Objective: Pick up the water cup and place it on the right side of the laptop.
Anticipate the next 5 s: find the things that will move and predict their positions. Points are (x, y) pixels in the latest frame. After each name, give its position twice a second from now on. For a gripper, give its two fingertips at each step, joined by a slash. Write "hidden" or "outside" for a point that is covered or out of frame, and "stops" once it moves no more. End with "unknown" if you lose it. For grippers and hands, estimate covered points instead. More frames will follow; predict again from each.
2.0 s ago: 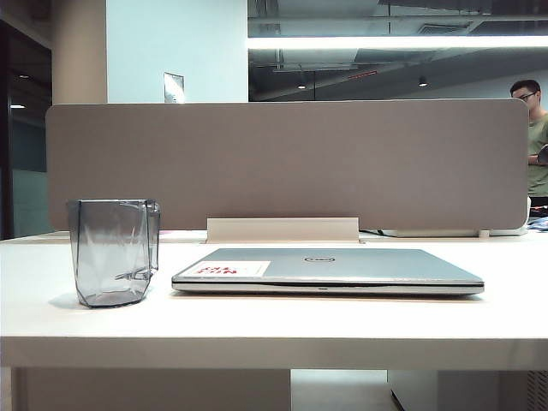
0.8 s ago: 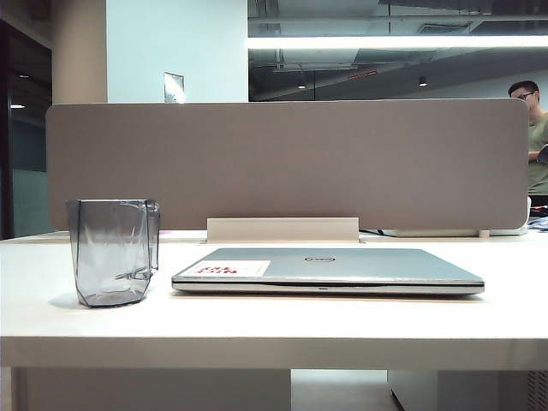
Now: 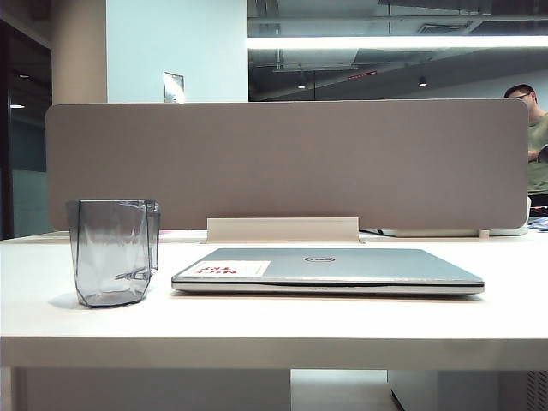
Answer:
robot's right gripper: outside (542, 73)/(544, 74) (446, 132)/(448, 133) (348, 162)/(350, 163) (312, 169)/(313, 170) (260, 188)/(261, 188) (202, 210)/(208, 212) (165, 226)/(184, 233) (148, 234)/(169, 240) (147, 237)/(167, 242) (143, 235)/(160, 238)

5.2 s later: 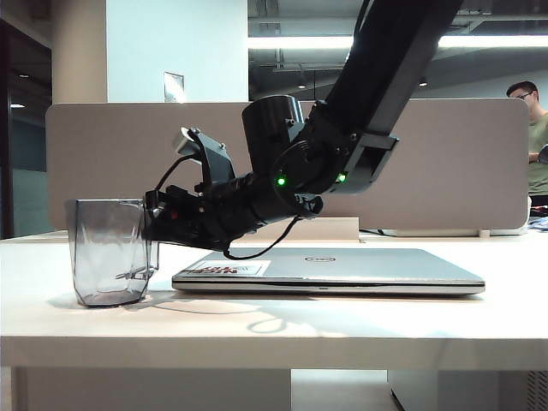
transparent water cup with handle: (110, 252) (112, 244) (112, 241) (154, 193) (219, 160) (296, 162) (405, 165) (479, 183) (519, 195) (516, 220) (514, 235)
robot's right gripper: (144, 235)/(159, 238) (151, 234)/(157, 235) (152, 235)/(155, 235) (173, 178)/(175, 178) (245, 158)/(248, 159) (322, 163)/(324, 164) (447, 161)/(450, 161) (520, 179)/(523, 179) outside outside outside

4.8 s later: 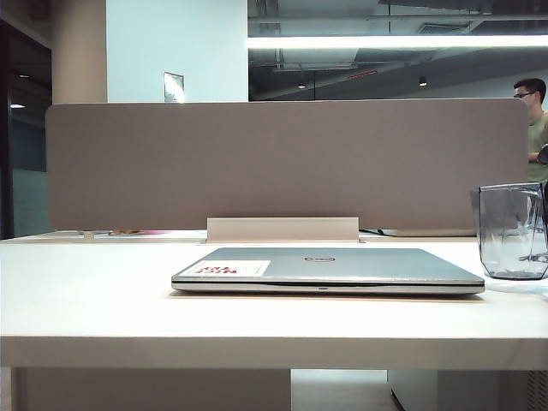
transparent water cup with handle: (515, 231) (513, 241) stops

